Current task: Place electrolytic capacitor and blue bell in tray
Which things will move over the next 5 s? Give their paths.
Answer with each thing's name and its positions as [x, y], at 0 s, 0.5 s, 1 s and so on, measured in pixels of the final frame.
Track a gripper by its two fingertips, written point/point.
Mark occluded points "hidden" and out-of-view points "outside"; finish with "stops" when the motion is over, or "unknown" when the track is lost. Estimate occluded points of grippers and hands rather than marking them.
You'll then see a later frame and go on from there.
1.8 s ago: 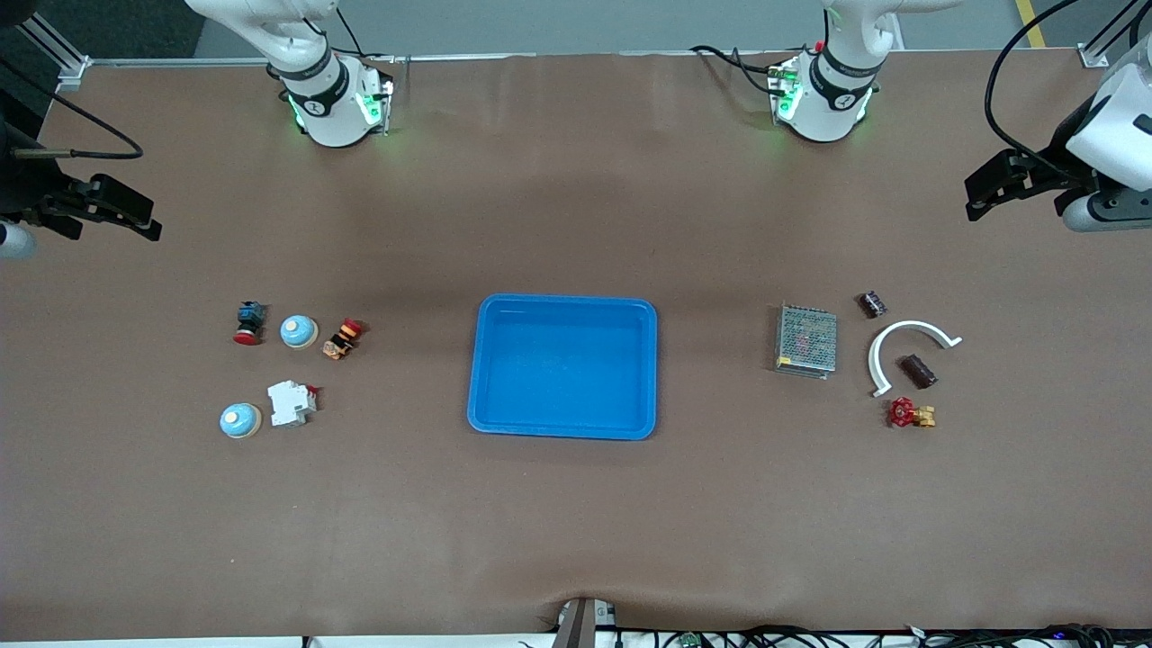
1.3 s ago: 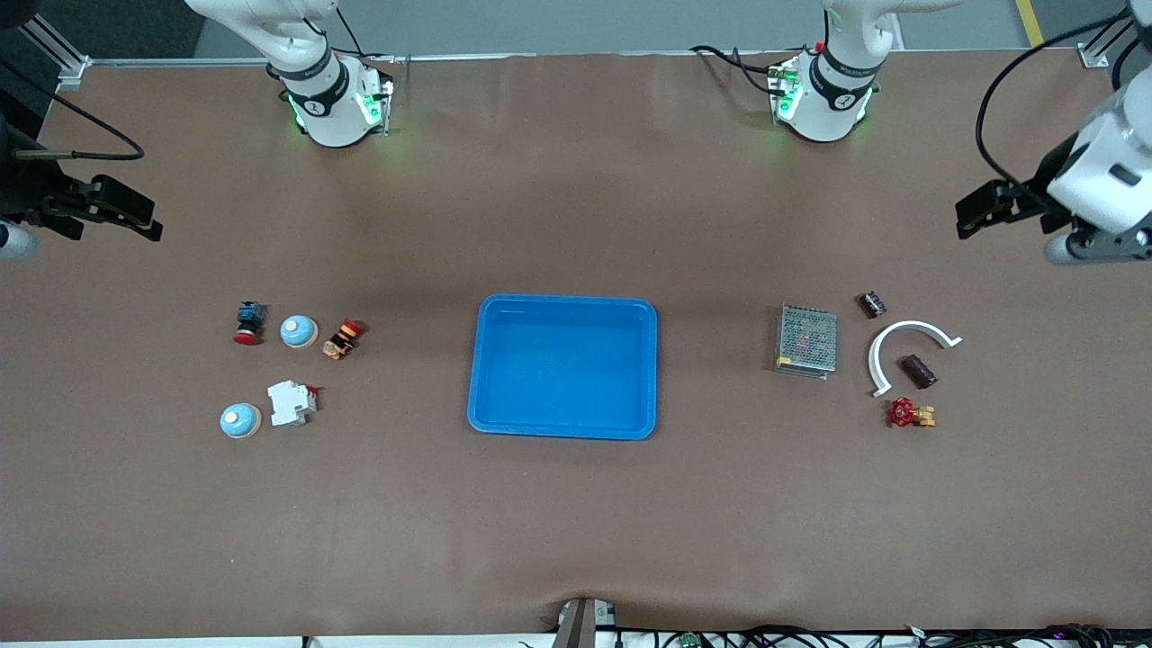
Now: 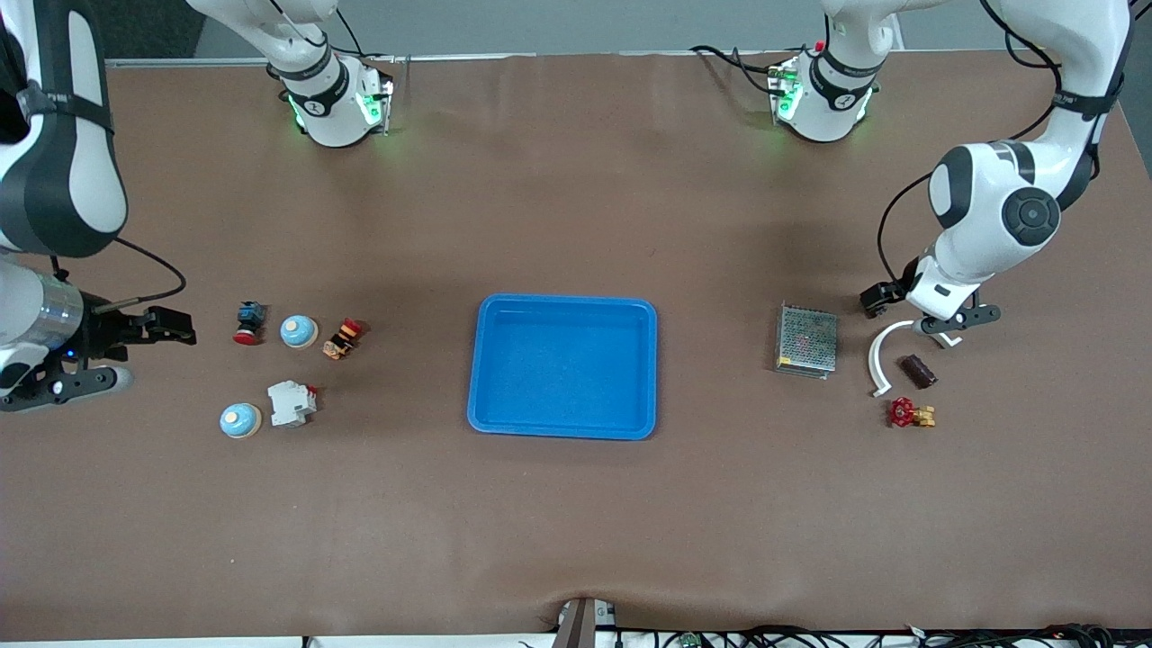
small black electrolytic capacitor: [873, 304] [873, 304] [873, 304] [881, 304] [802, 317] [712, 331] [626, 344] hidden hidden [617, 329] [617, 329]
blue bell: [239, 419] [239, 419] [239, 419] [239, 419] [239, 419] [239, 419] [239, 419] [239, 419] [236, 421] [237, 419] [303, 391]
robot's left gripper: [868, 307]/[913, 297] [859, 316]/[889, 307] [863, 318]/[878, 313] [875, 317]/[892, 313] [798, 331]/[815, 323] [685, 337]/[699, 327] [625, 343]/[637, 330] [611, 343]/[621, 331] [605, 361]/[629, 331] [676, 385]/[709, 346] [781, 398]/[824, 365]
robot's right gripper: [129, 355]/[192, 340] [152, 405]/[204, 371] [172, 436]/[209, 392] [195, 442]/[229, 399] [210, 447]/[242, 405] [224, 445]/[254, 404] [226, 441]/[256, 401] [232, 439]/[254, 410] [228, 442]/[250, 414] [214, 439]/[243, 412] [292, 397]/[328, 380]

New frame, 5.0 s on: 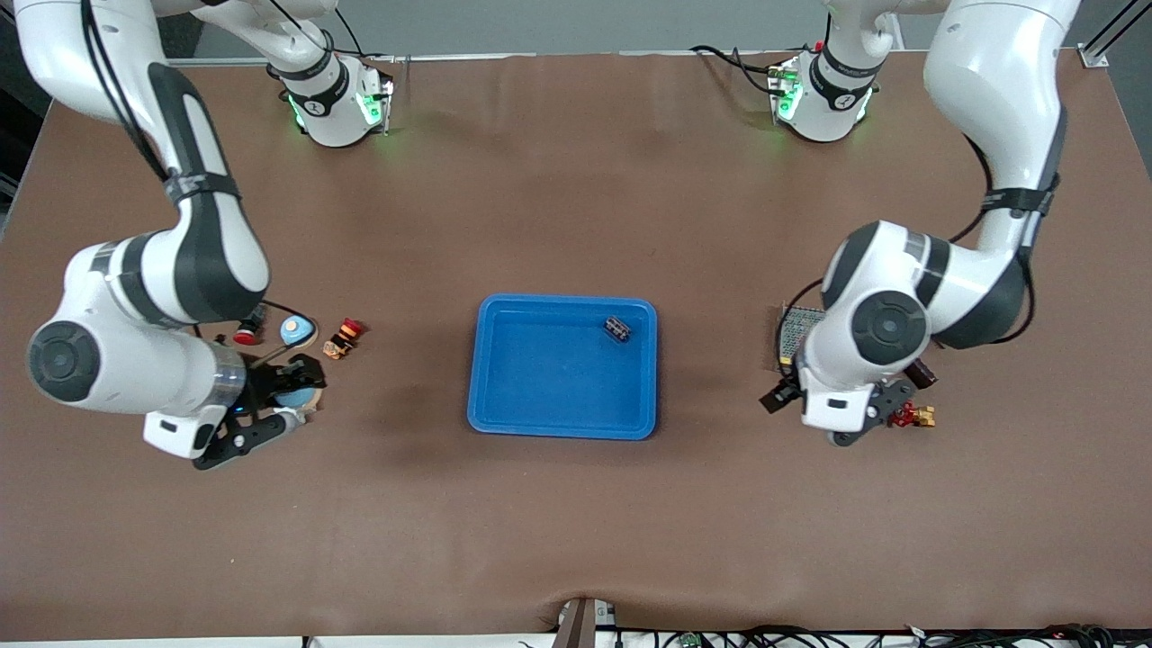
blue bell: [297, 392] [371, 372] [446, 351] [518, 331] stops
robot's left gripper: [774, 398]/[817, 364] [865, 397]/[913, 371] [918, 379]/[962, 355] [916, 377]/[951, 355] [905, 372]/[933, 355] [905, 371]/[923, 360] [906, 376]/[918, 369] [879, 394]/[893, 386] [774, 398]/[788, 390] [706, 401]/[719, 392] [635, 391]/[646, 379]
robot's right gripper: [284, 400]/[320, 382] [400, 360]/[439, 354] [480, 333]/[517, 330] [502, 321]/[537, 318] [504, 323]/[538, 320] [504, 327]/[537, 324] [506, 331]/[538, 328] [500, 333]/[539, 329] [494, 333]/[540, 329] [453, 309]/[505, 301] [318, 314]/[373, 288]

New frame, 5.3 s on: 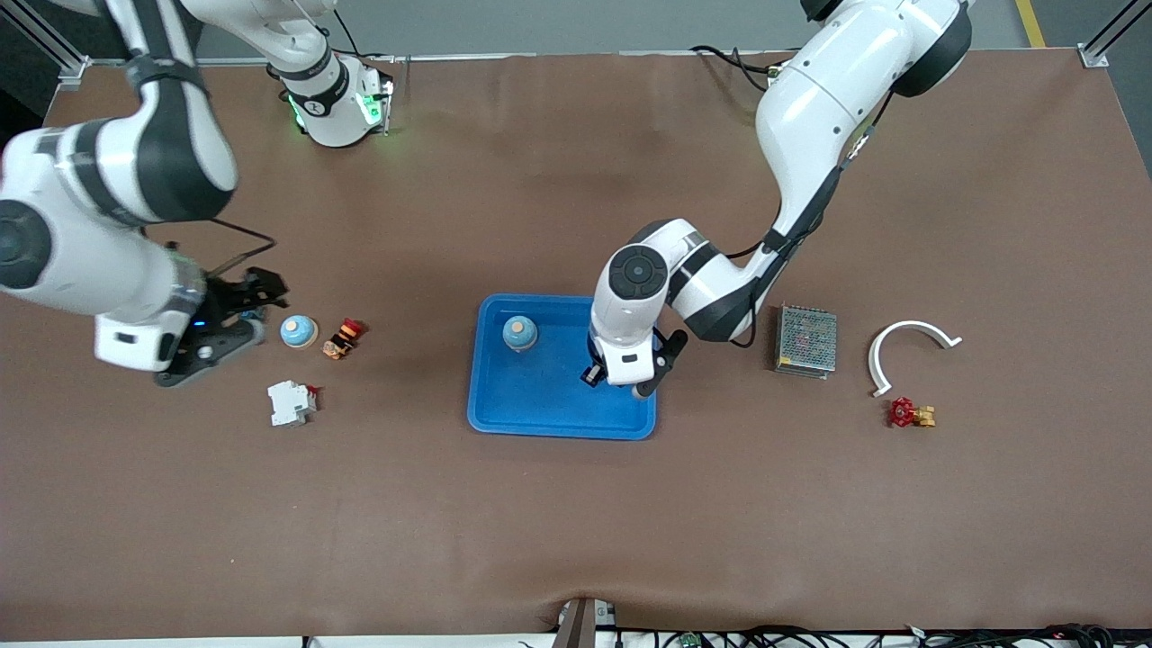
robot's left gripper: [599, 376]/[607, 364] [606, 379]/[614, 366] [611, 405]/[639, 368] [704, 408]/[750, 376] [806, 380]/[866, 356] [880, 342]/[951, 326] [930, 300]/[1006, 288] [972, 239]/[1048, 228] [972, 222]/[1048, 211] [968, 203]/[1045, 193] [965, 208]/[1041, 199]
robot's right gripper: [223, 335]/[277, 303] [154, 335]/[205, 307] [198, 321]/[248, 306] [228, 315]/[275, 300] [248, 316]/[294, 301] [265, 326]/[310, 311] [278, 329]/[322, 314] [280, 329]/[323, 313] stops

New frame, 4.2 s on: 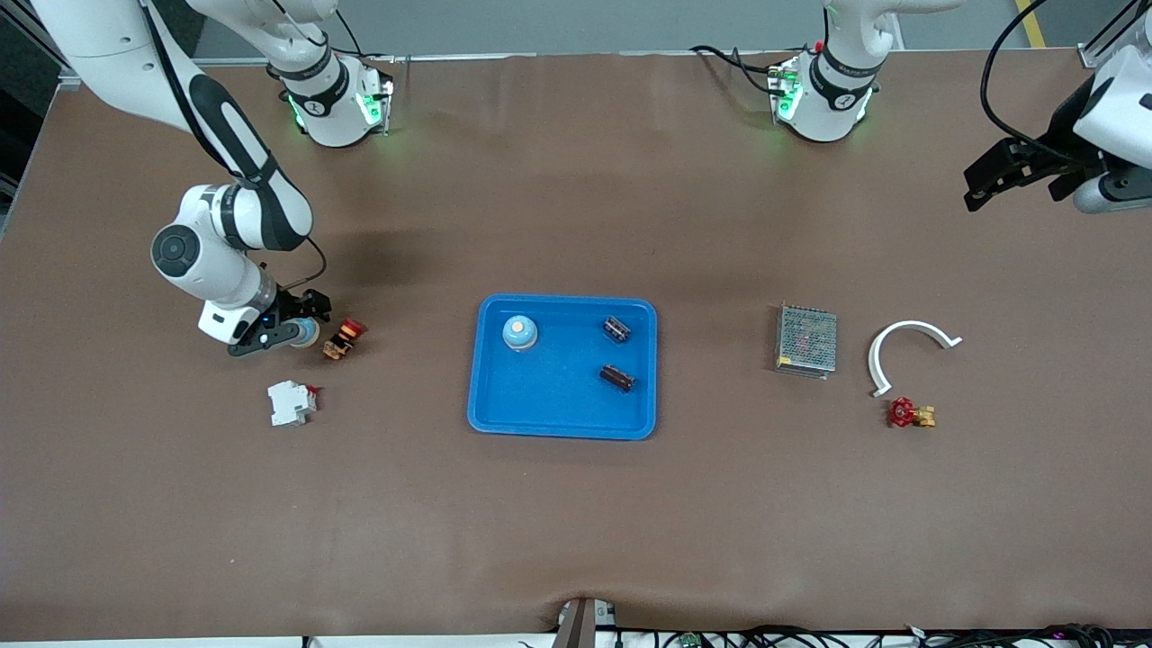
blue bell: [299, 331] [299, 331] [287, 329] [275, 327] [304, 327] [384, 334] [462, 357] [494, 372] [506, 380] stops
robot's left gripper: [971, 206]/[1047, 196] [968, 203]/[1044, 193] [962, 213]/[1037, 203] [961, 216]/[1036, 206] [962, 215]/[1038, 206] [962, 221]/[1037, 212] [958, 234]/[1033, 226] stops
robot's right gripper: [282, 332]/[324, 317] [283, 332]/[324, 318] [289, 333]/[318, 323] [278, 328]/[308, 318] [267, 327]/[303, 320] [374, 324]/[410, 326] [452, 345]/[486, 350] [485, 360]/[518, 367] [492, 373]/[523, 380] [503, 371]/[533, 378] [494, 369]/[538, 378]

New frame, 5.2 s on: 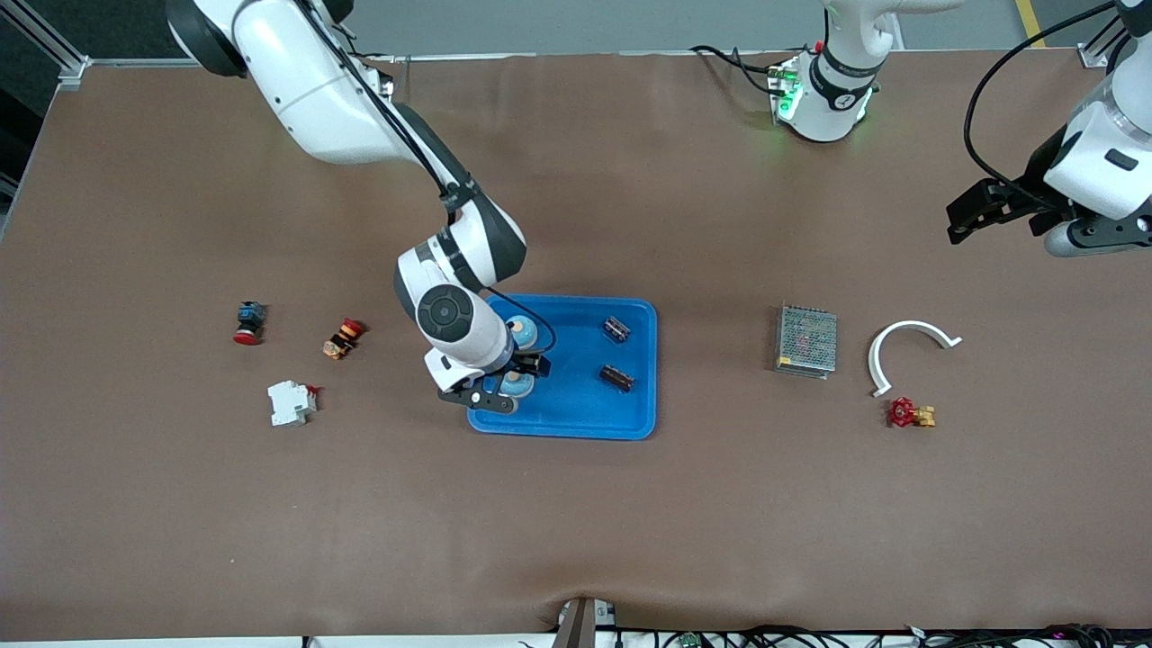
robot's right gripper: [491, 362]/[537, 371] [438, 317]/[493, 322] [312, 207]/[380, 203] [118, 192]/[189, 184] [49, 226]/[128, 225] [47, 247]/[122, 249] [50, 205]/[127, 207] [57, 205]/[133, 207] [82, 187]/[153, 187] stops

